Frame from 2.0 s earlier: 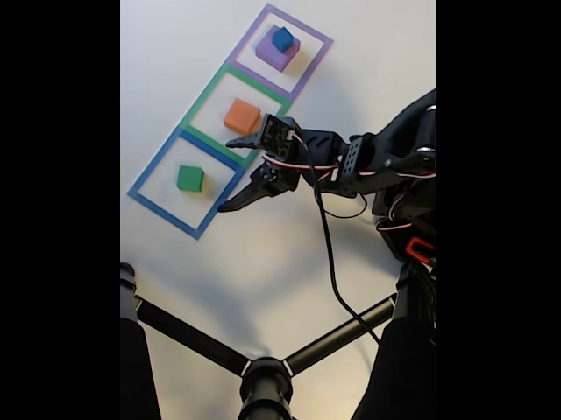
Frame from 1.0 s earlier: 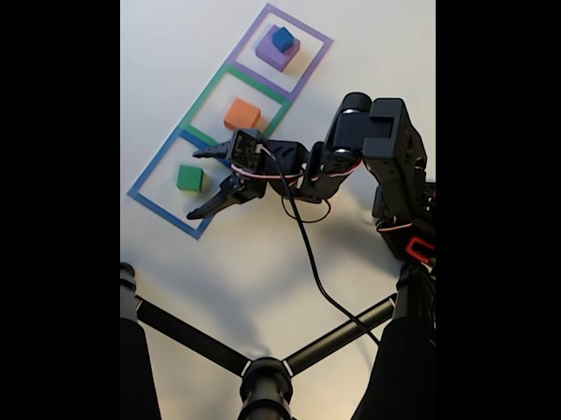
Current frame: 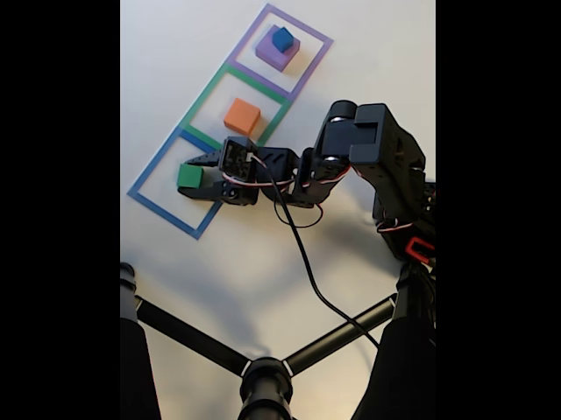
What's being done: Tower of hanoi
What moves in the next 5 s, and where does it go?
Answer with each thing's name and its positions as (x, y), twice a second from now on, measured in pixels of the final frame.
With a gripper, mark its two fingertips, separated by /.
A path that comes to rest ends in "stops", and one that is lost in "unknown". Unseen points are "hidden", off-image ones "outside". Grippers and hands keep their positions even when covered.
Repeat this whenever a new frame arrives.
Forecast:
green cube: (190, 177) (182, 174) (196, 122) (295, 45) (308, 55) (282, 81) (256, 91) (248, 107) (243, 109) stops
black robot gripper: (185, 165)/(178, 189) (174, 162)/(169, 188) (193, 106)/(181, 137) (298, 31)/(275, 67) (316, 44)/(292, 72) (290, 68)/(267, 93) (259, 77)/(240, 100) (250, 93)/(233, 116) (244, 94)/(227, 118) (240, 96)/(222, 121) (236, 92)/(215, 124)

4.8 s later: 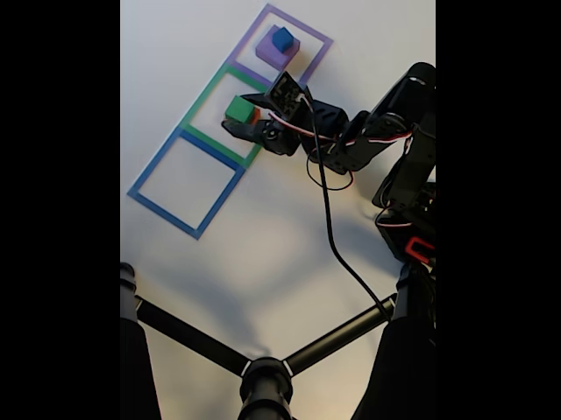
black robot gripper: (240, 96)/(221, 123) (230, 85)/(206, 125) (232, 36)/(225, 47) (335, 1)/(319, 13) (362, 0)/(327, 24) (352, 2)/(304, 38) (316, 12)/(269, 47) (304, 18)/(258, 50) (309, 16)/(258, 51) (308, 17)/(258, 51) (304, 20)/(258, 51)

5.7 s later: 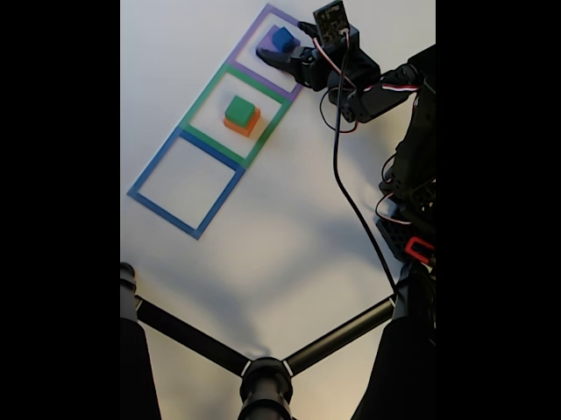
small blue cube: (282, 39) (283, 39) (284, 38) (284, 34) (276, 20) (277, 15) (292, 35) (296, 70) (260, 82) (251, 90) (249, 93)
black robot gripper: (298, 24)/(257, 50) (297, 25)/(266, 43) (294, 27)/(270, 40) (289, 25)/(272, 36) (282, 11)/(264, 22) (284, 4)/(264, 21) (300, 23)/(279, 48) (304, 57)/(284, 84) (265, 70)/(249, 92) (255, 78)/(240, 98) (253, 81)/(238, 101)

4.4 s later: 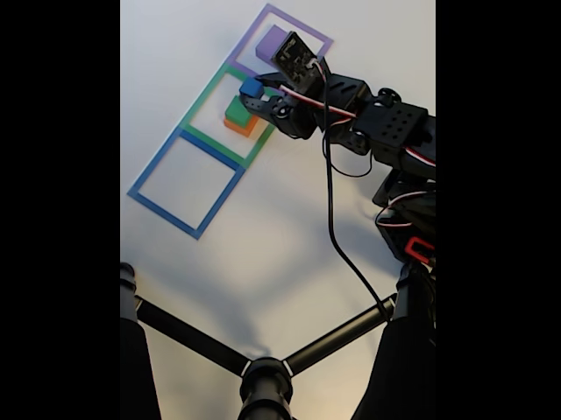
small blue cube: (252, 89) (250, 92) (248, 95) (245, 98) stops
black robot gripper: (256, 77)/(240, 97) (253, 80)/(238, 100) (251, 84)/(237, 103) (248, 87)/(236, 106) (246, 89)/(234, 108) (243, 87)/(224, 117) (252, 54)/(240, 70) (327, 13)/(314, 25) (375, 4)/(360, 18) (378, 0)/(328, 27) (340, 22)/(285, 51)

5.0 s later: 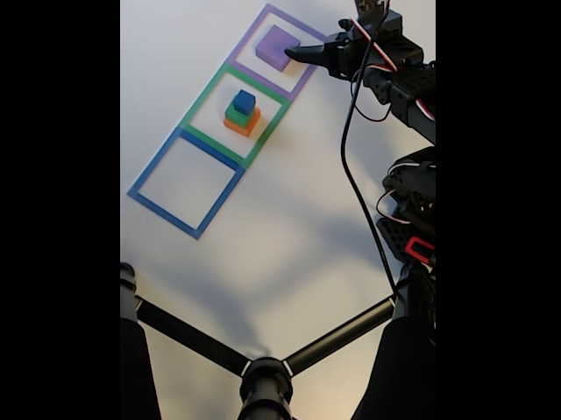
large purple cube: (278, 48) (278, 48) (278, 48) (278, 48) (278, 48) (278, 48) (278, 48) (279, 46) (277, 40) (268, 29) (267, 45)
black robot gripper: (340, 22)/(285, 51) (322, 27)/(269, 63) (317, 32)/(266, 68) (312, 28)/(260, 65) (303, 28)/(254, 66) (302, 28)/(255, 63) (297, 34)/(255, 62) (296, 35)/(259, 57) (295, 32)/(258, 53) (288, 20)/(250, 46) (289, 27)/(251, 68)

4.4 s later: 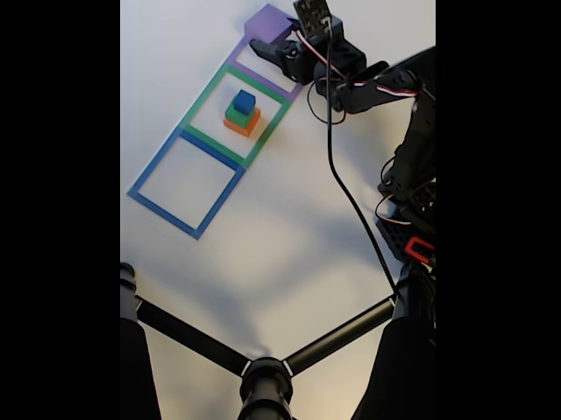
large purple cube: (268, 25) (267, 41) (266, 57) (258, 80) (224, 128) (201, 165) (187, 179) (180, 184) (184, 182) (189, 180) (191, 181)
black robot gripper: (288, 18)/(250, 41) (289, 25)/(251, 63) (290, 32)/(252, 85) (283, 48)/(247, 112) (242, 102)/(217, 157) (213, 143)/(195, 191) (195, 158)/(181, 203) (185, 163)/(175, 208) (188, 161)/(179, 205) (194, 159)/(183, 202) (193, 160)/(183, 204)

